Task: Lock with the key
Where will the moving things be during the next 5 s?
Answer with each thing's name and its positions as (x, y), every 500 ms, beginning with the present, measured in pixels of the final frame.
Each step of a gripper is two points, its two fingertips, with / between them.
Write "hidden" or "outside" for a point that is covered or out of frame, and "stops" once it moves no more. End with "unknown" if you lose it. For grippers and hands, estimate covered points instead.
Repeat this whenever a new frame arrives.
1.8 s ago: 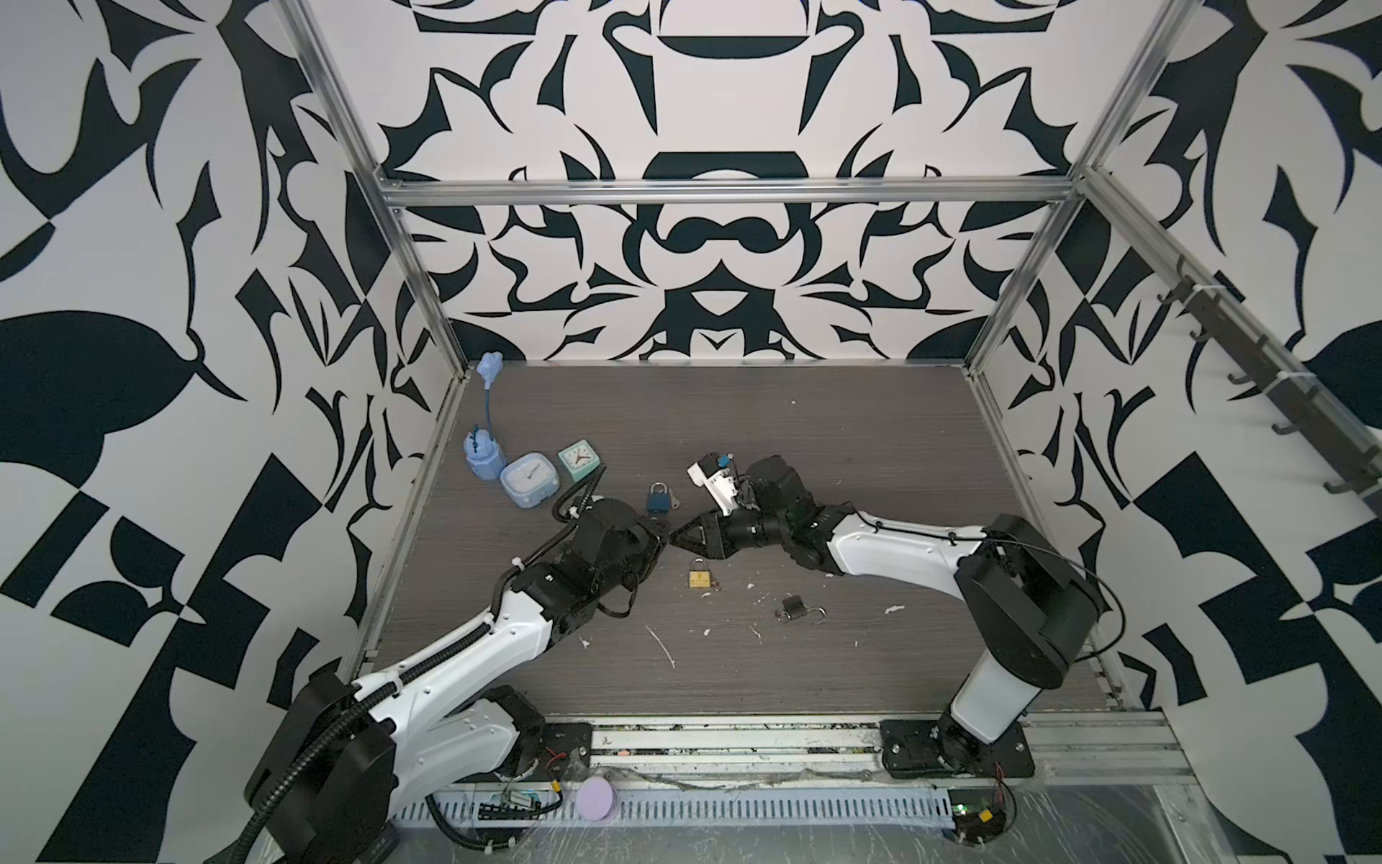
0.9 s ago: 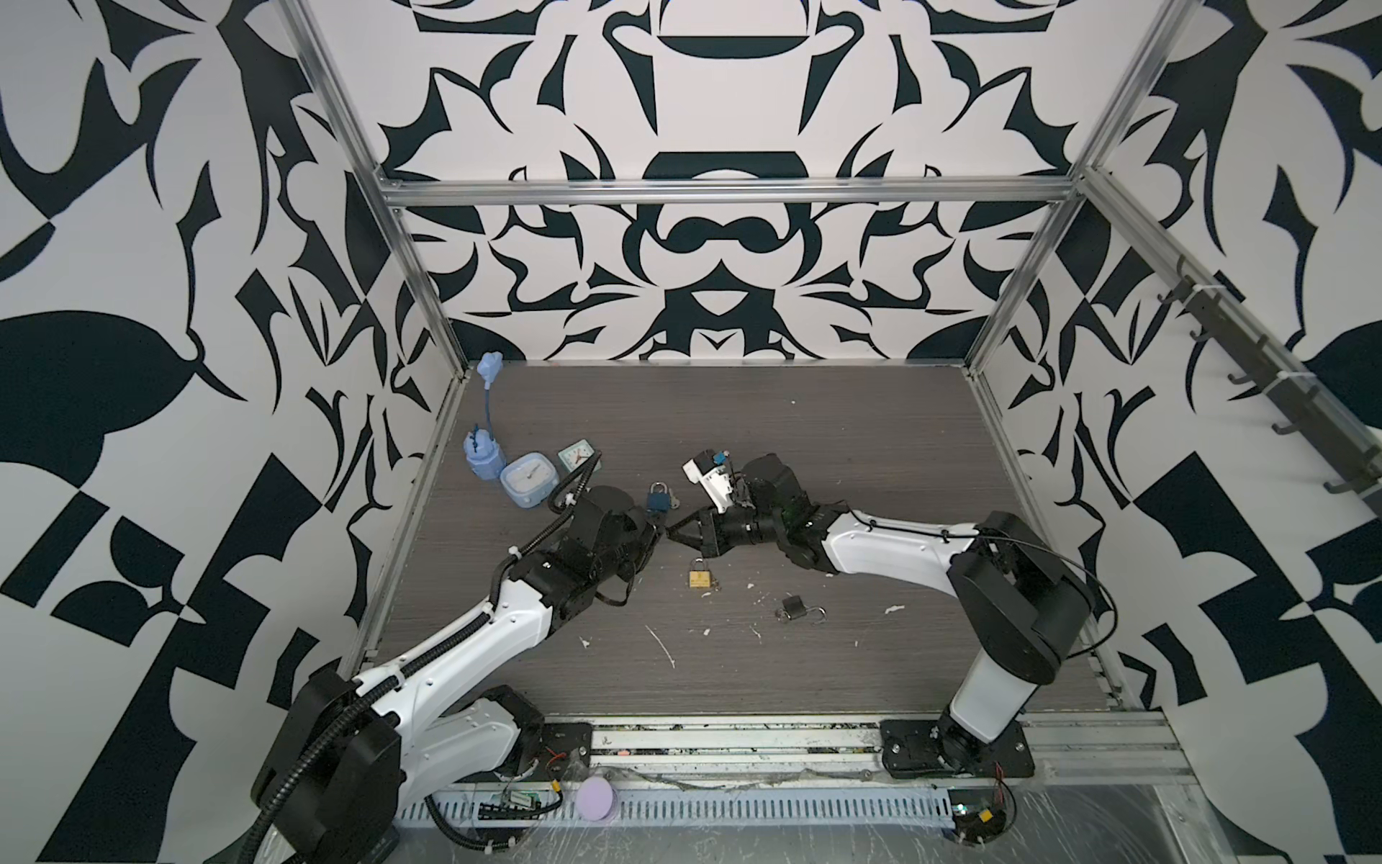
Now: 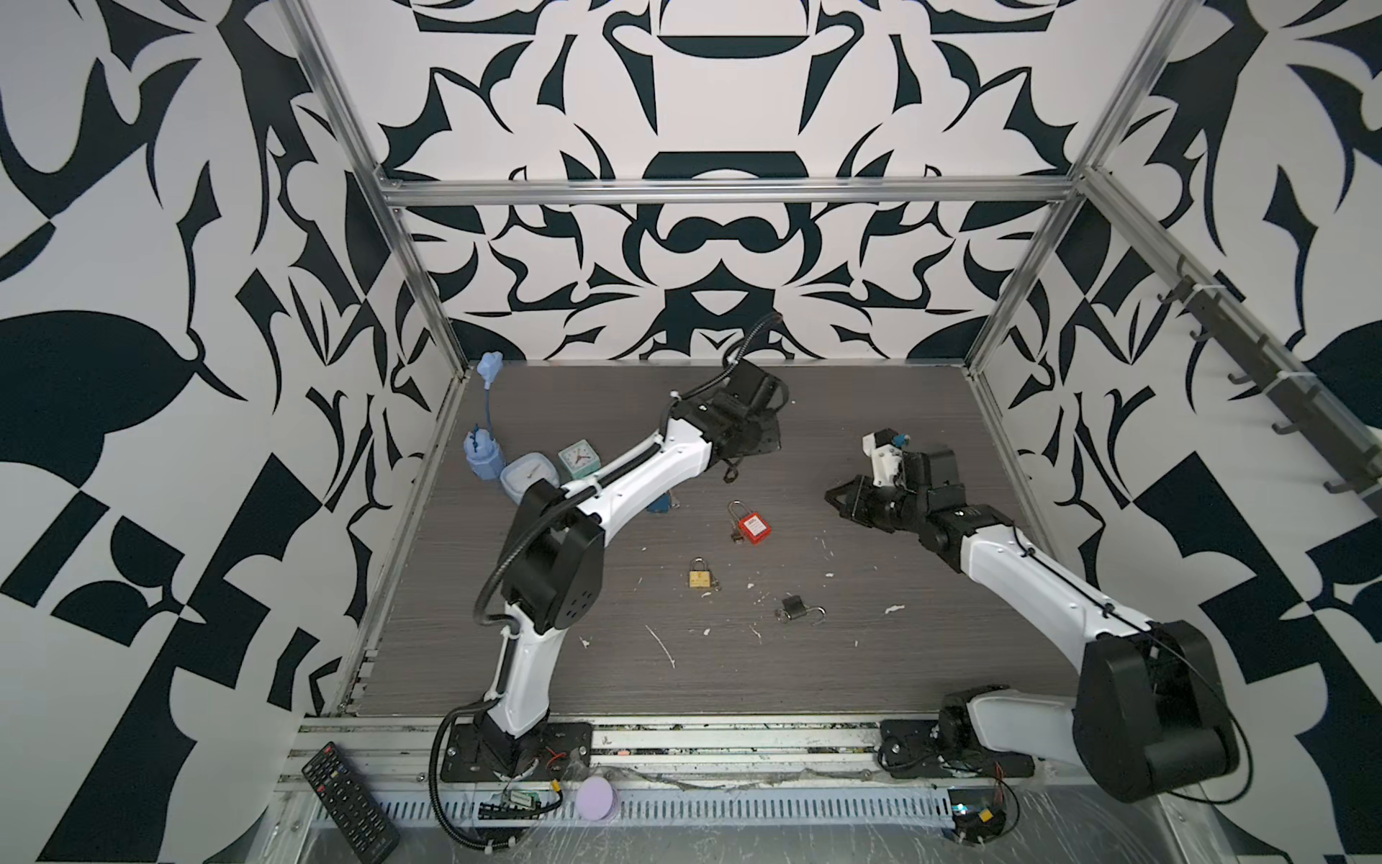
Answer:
robot's left gripper: (753, 434)/(764, 432) (783, 482)/(792, 483) (780, 481)/(790, 482) (771, 473)/(796, 478) (727, 413)/(775, 416) (668, 456)/(716, 457) (652, 453)/(700, 451) (651, 453)/(699, 452) (644, 455)/(701, 454) (659, 470)/(714, 484) (748, 574)/(777, 629)
robot's right gripper: (826, 495)/(827, 496) (837, 520)/(838, 520) (832, 519)/(833, 519) (830, 519)/(831, 519) (819, 507)/(820, 508) (806, 482)/(806, 483) (791, 477)/(792, 477) (790, 472)/(797, 476) (793, 462)/(809, 470) (824, 460)/(868, 471) (848, 547)/(885, 551)

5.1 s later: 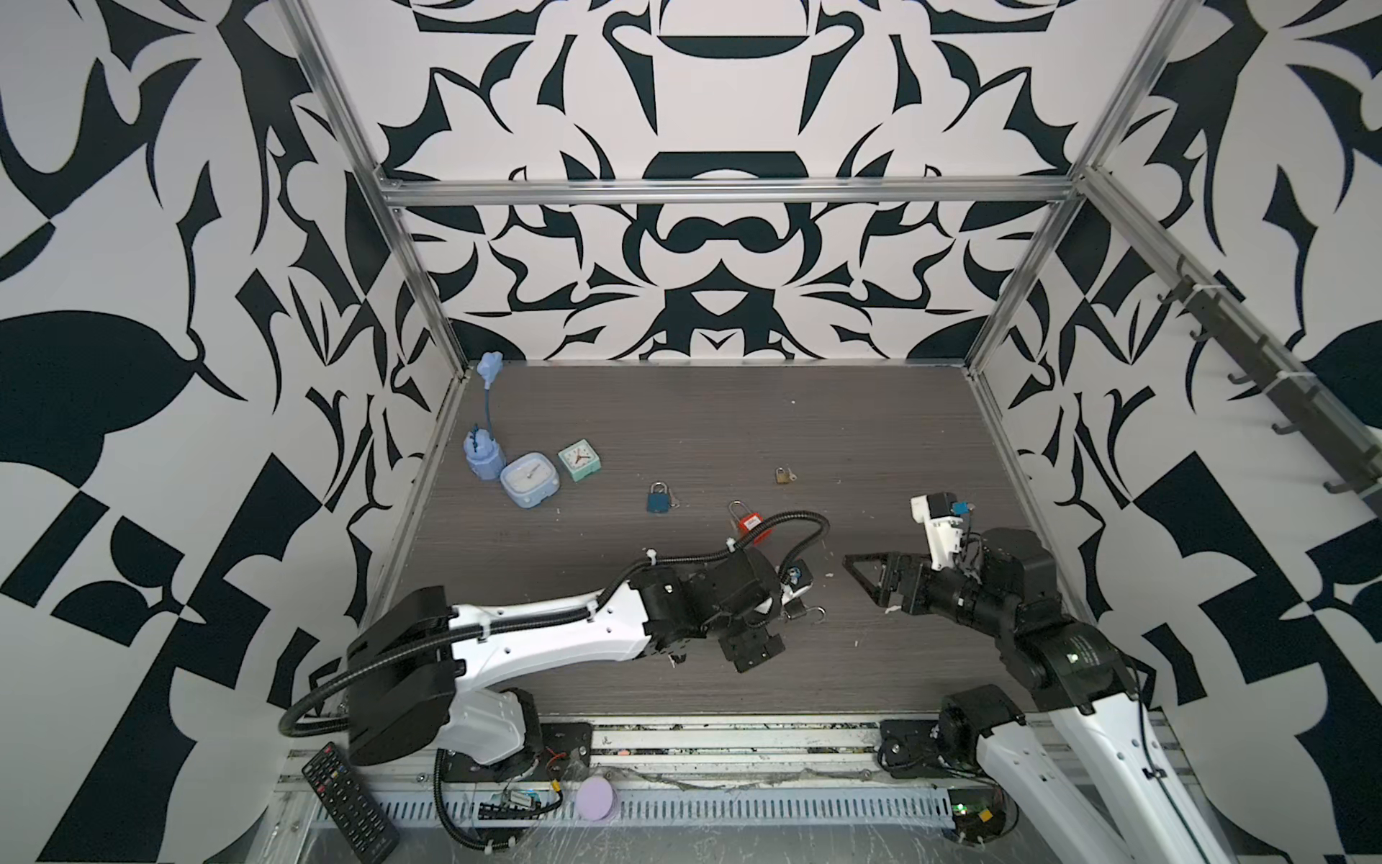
black padlock: (792, 609) (792, 609) (792, 609) hidden hidden hidden (769, 546) (756, 558) stops
robot's left gripper: (749, 583)/(776, 638) (765, 583)/(789, 635) (775, 589)/(795, 632) (785, 588)/(802, 623) (785, 590)/(800, 620) (789, 596)/(797, 611) (763, 551)/(773, 564) (738, 544)/(743, 561) stops
robot's right gripper: (844, 559)/(881, 562) (828, 602)/(869, 604) (844, 608)/(892, 611) (849, 607)/(898, 610) (849, 605)/(899, 610) (848, 603)/(898, 607) (840, 555)/(884, 554) (790, 532)/(814, 533) (772, 555)/(790, 549) stops

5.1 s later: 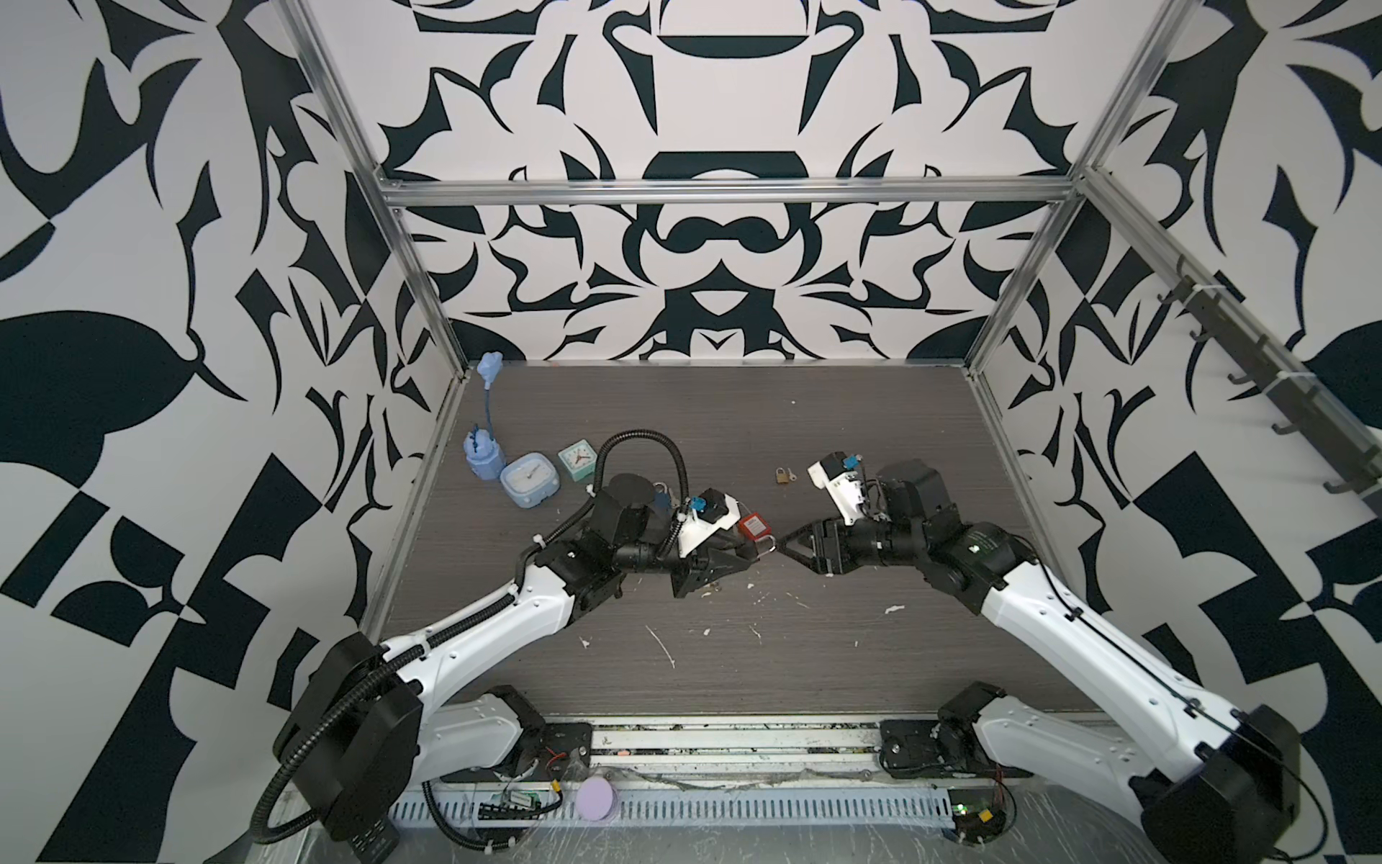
robot's right gripper: (778, 544)/(799, 538) (777, 540)/(793, 541) (776, 551)/(787, 552) (780, 554)/(795, 557) (776, 551)/(790, 559) (774, 553)/(789, 561) (774, 549)/(784, 555) stops

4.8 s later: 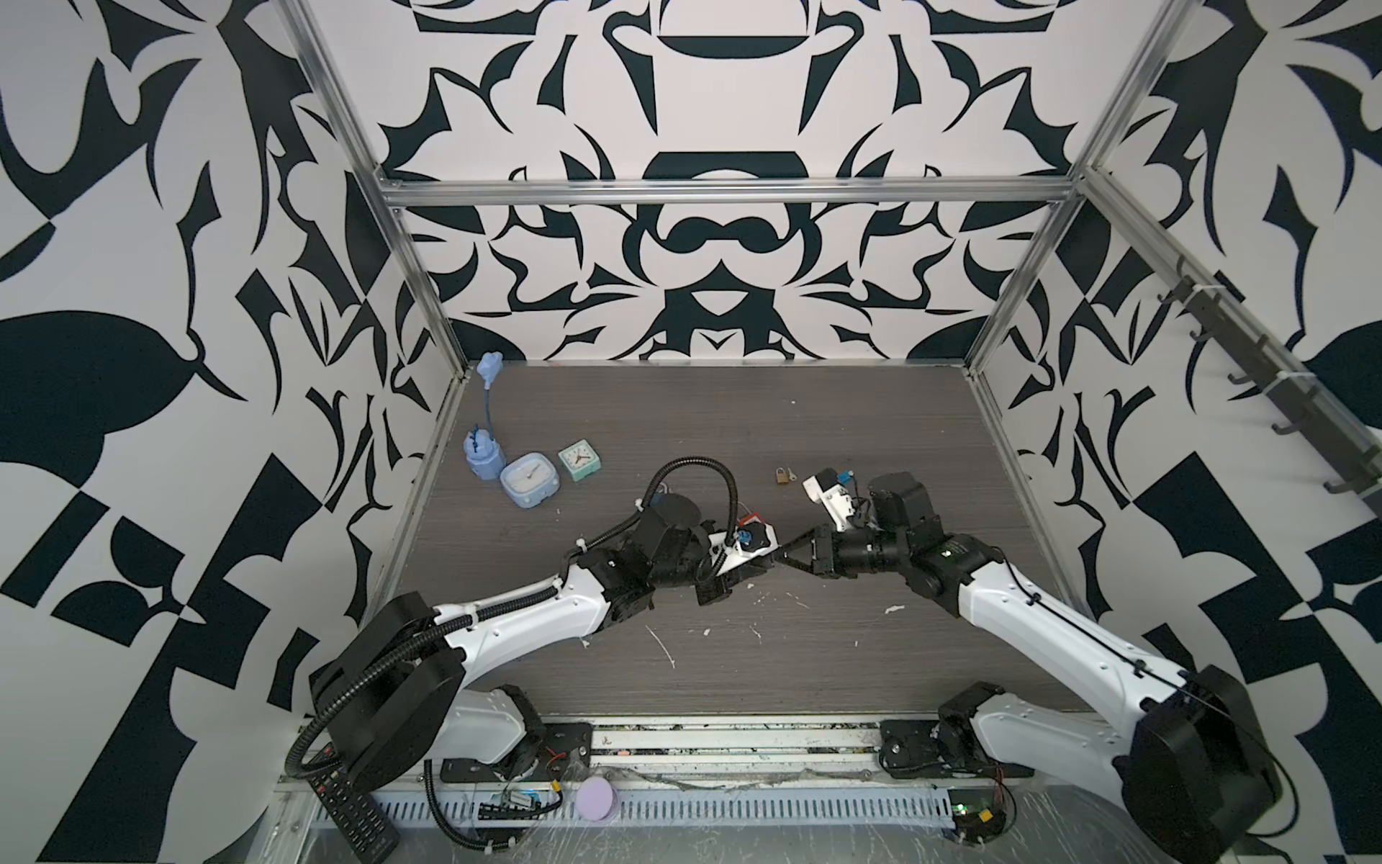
black padlock: (769, 555) (767, 554) (762, 551) (749, 564) (746, 583) (767, 561) (775, 534) hidden hidden (757, 612) (744, 620)
robot's left gripper: (759, 550)/(764, 569) (759, 550)/(765, 568) (756, 543)/(763, 560) (754, 526)/(763, 542) (793, 463)/(793, 464) (739, 486)/(766, 532) (742, 528)/(756, 573) (759, 526)/(768, 549) (741, 530)/(756, 566) (701, 520)/(725, 557) (700, 521)/(725, 556)
robot's right gripper: (775, 555)/(776, 556) (772, 555)/(773, 556) (766, 547)/(767, 548) (763, 531)/(764, 531) (751, 595)/(752, 595) (776, 541)/(778, 541) (782, 515)/(783, 516) (781, 519)/(782, 519) (783, 543)/(784, 544) (758, 592)/(759, 593) (749, 601)/(750, 601)

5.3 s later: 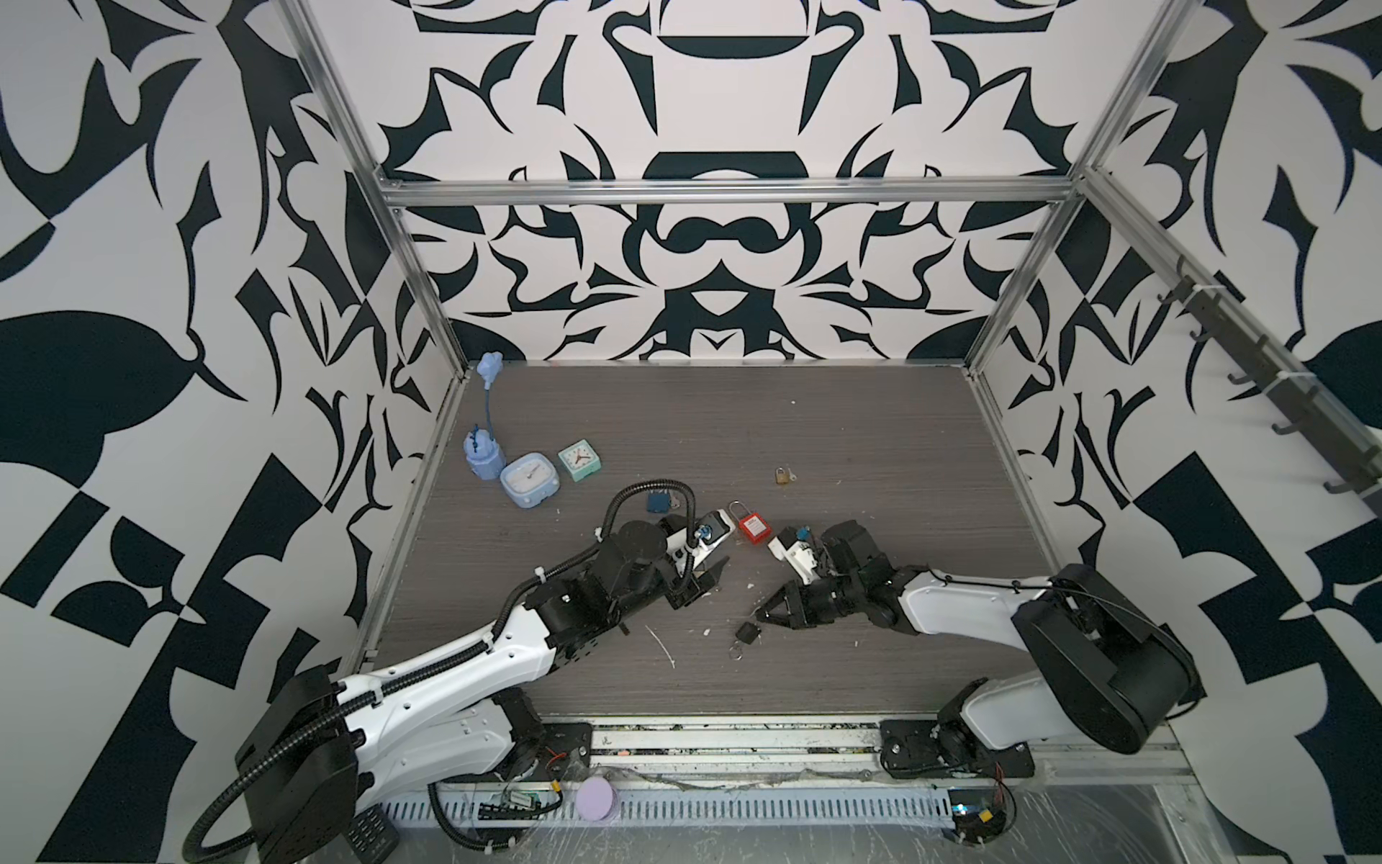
robot's left gripper: (701, 522)/(725, 558) (711, 537)/(732, 576) (733, 588)/(751, 631) (740, 602)/(764, 644) (729, 605)/(762, 651) (730, 616)/(759, 655) (732, 620)/(756, 651) (740, 627)/(751, 642) (749, 597)/(758, 615) (755, 569)/(760, 588) (754, 566)/(759, 586)
robot's right gripper: (758, 615)/(760, 615) (763, 610)/(777, 609) (792, 579)/(820, 582) (802, 587)/(834, 592) (803, 595)/(846, 602) (805, 595)/(849, 603) (805, 594)/(849, 603) (806, 592)/(849, 600) (804, 570)/(844, 580) (794, 536)/(815, 544) (795, 554)/(807, 561)

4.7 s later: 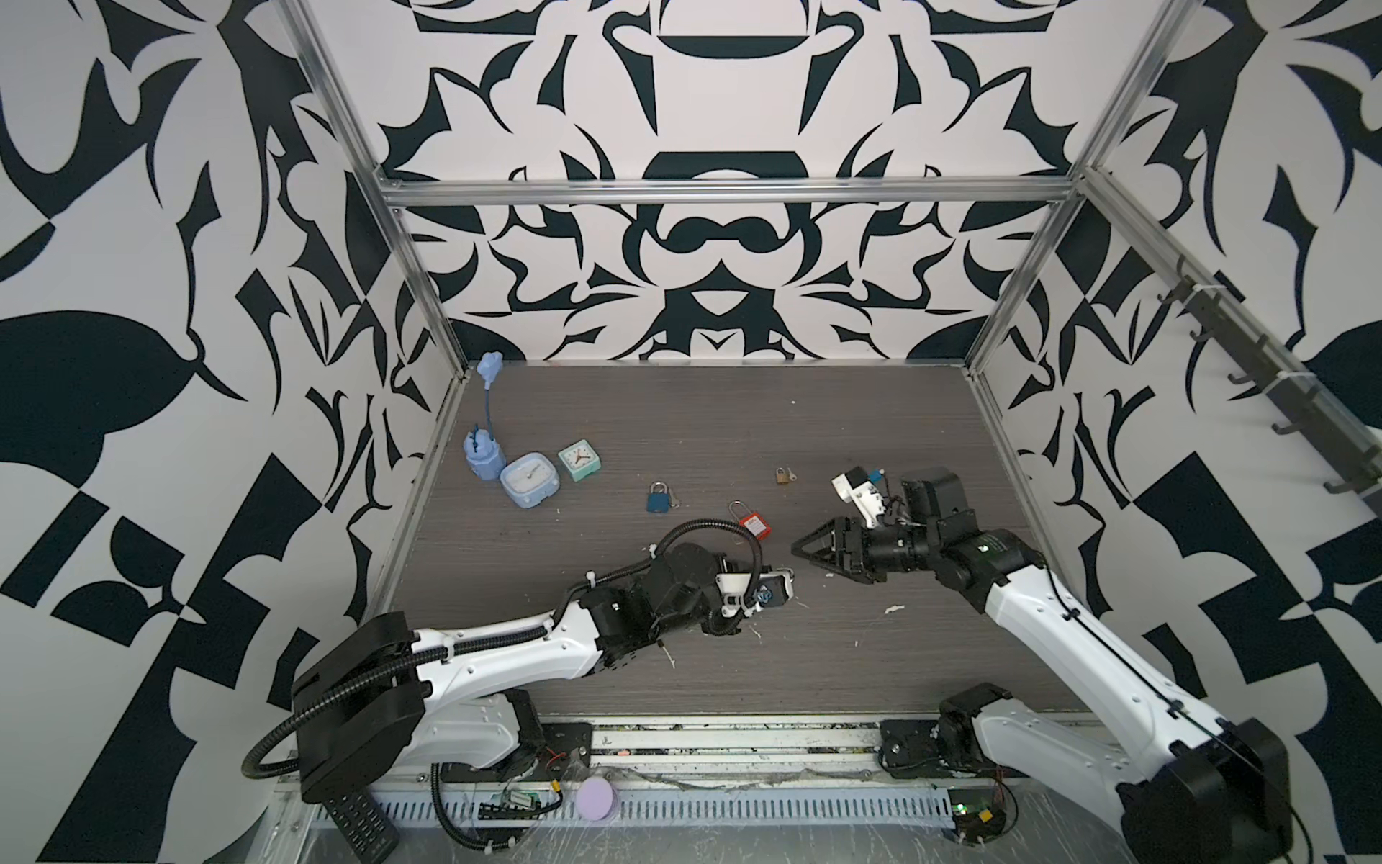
robot's left gripper: (760, 566)/(764, 586) (753, 567)/(758, 587) (755, 570)/(760, 590) (753, 571)/(758, 590) (751, 578)/(755, 598) (754, 583)/(758, 603) (752, 580)/(757, 599) (760, 552)/(768, 570) (725, 528)/(740, 537) (706, 507)/(718, 498) (716, 515)/(728, 505)
robot's right gripper: (794, 547)/(811, 558) (791, 559)/(802, 566) (780, 574)/(785, 576) (778, 573)/(779, 573) (772, 581)/(773, 582) (770, 588)/(771, 588) (765, 586)/(766, 586) (776, 558)/(783, 558) (800, 528)/(814, 522) (779, 537)/(790, 534) (749, 532)/(758, 529)

